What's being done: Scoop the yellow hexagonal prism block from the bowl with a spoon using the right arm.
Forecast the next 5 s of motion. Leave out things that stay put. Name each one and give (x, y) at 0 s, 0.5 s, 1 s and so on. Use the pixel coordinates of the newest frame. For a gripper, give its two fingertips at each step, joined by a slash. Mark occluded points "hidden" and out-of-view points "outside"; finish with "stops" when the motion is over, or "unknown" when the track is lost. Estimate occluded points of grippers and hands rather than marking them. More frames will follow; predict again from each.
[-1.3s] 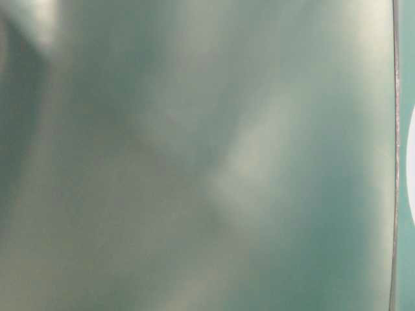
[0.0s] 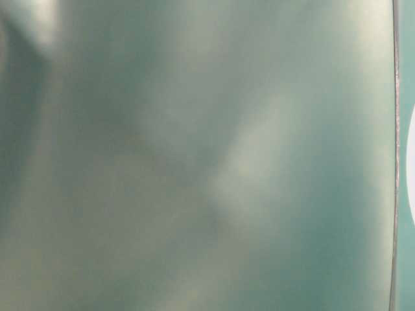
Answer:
red plastic spoon: hidden hidden hidden hidden hidden hidden hidden hidden hidden (385, 53) (398, 77)
robot's right gripper: outside outside outside outside outside outside outside outside outside (370, 39)/(364, 51) (404, 80)/(392, 90)

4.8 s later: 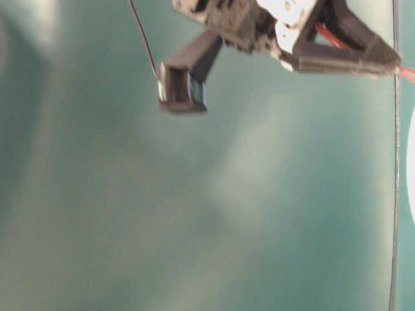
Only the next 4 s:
red plastic spoon: (394, 68) (402, 86) (406, 102) (405, 132) (403, 152) (399, 165) (378, 166) (281, 164) (233, 132)
yellow hexagonal block: hidden hidden hidden hidden hidden hidden hidden (285, 220) (235, 173)
robot's right gripper: (392, 60)/(383, 71) outside/(409, 97) outside outside/(405, 146) (409, 157)/(395, 157) (395, 169)/(382, 167) (379, 162)/(367, 161) (266, 146)/(262, 144) (222, 109)/(223, 111)

